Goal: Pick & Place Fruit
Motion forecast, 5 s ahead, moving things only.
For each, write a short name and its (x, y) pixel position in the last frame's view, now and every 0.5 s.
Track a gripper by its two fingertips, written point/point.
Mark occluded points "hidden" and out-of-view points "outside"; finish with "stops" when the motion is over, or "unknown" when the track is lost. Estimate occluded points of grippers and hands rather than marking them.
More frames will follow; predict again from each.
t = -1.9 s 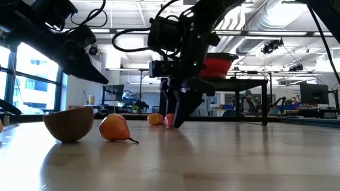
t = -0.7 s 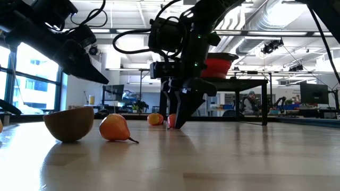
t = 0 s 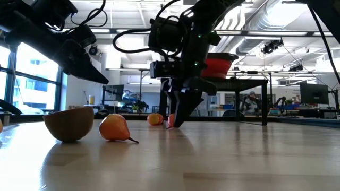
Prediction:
small red fruit: (174, 120) (175, 86) (184, 39) (196, 36) hidden hidden hidden hidden hidden hidden hidden
robot's right gripper: (175, 125)/(171, 123) (176, 93)/(173, 92) (182, 44)/(182, 43) (194, 33)/(196, 32) (206, 52)/(208, 51) (212, 58)/(213, 59) (213, 58)/(215, 58) (217, 35)/(218, 37) (215, 40)/(215, 40) (222, 31)/(222, 31) (239, 6)/(239, 6)

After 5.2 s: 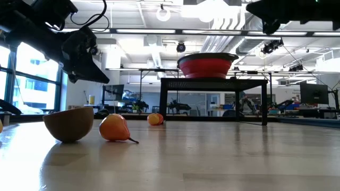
robot's left gripper: (109, 81)/(109, 81) (111, 78)/(111, 78) (127, 58)/(128, 58) (140, 82)/(140, 82) (148, 82)/(149, 82) (143, 89)/(155, 84) (142, 92)/(158, 85) (147, 105)/(163, 99) (143, 116)/(160, 113) (143, 116)/(161, 114) (145, 123)/(162, 120)
robot's right gripper: (246, 6)/(246, 6) (255, 16)/(255, 16) (256, 23)/(256, 23) (256, 22)/(256, 23) (256, 26)/(256, 26) (257, 31)/(257, 31) (258, 34)/(258, 34) stops

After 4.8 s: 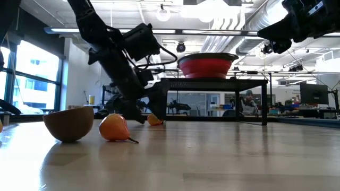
small orange fruit: (154, 119) (154, 119) (153, 119) (152, 119) (148, 119) (141, 109) (146, 75) (165, 37) (175, 30) (183, 24) hidden
robot's left gripper: (144, 123)/(161, 120) (145, 124)/(162, 121) (145, 124)/(162, 121) (146, 124)/(159, 122) (146, 125)/(156, 124) (139, 114)/(147, 112) (146, 81)/(153, 76) (167, 41)/(172, 34) (173, 27)/(177, 20) (187, 31)/(191, 26) (192, 42)/(197, 38)

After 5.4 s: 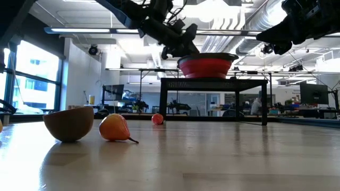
robot's left gripper: (194, 56)/(199, 53) (193, 57)/(199, 53) (191, 53)/(199, 49) (185, 43)/(192, 38) (181, 39)/(186, 37) (176, 37)/(177, 37) (150, 53)/(150, 53) (140, 82)/(140, 82) (137, 99)/(138, 99) (129, 107)/(146, 104) (139, 104)/(161, 97)

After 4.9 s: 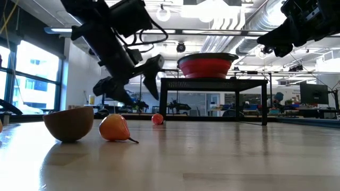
robot's left gripper: (136, 107)/(158, 100) (148, 98)/(169, 88) (149, 107)/(170, 100) (147, 120)/(168, 114) (146, 122)/(167, 117) (147, 122)/(168, 117) (148, 122)/(167, 118) (150, 122)/(165, 119) (152, 122)/(164, 119) stops

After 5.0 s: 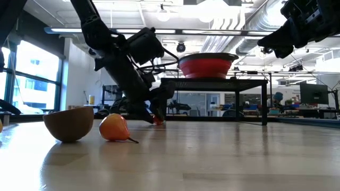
small red apple: (158, 119) (161, 94) (164, 68) (175, 47) (186, 25) (196, 35) (197, 45) hidden hidden hidden hidden
robot's left gripper: (154, 123)/(162, 121) (153, 104)/(161, 102) (161, 72)/(167, 67) (174, 24)/(178, 16) (182, 25)/(187, 19) (196, 38)/(201, 34) (196, 50)/(201, 47) (196, 49)/(204, 42) (192, 40)/(200, 32) (192, 30)/(194, 27) outside

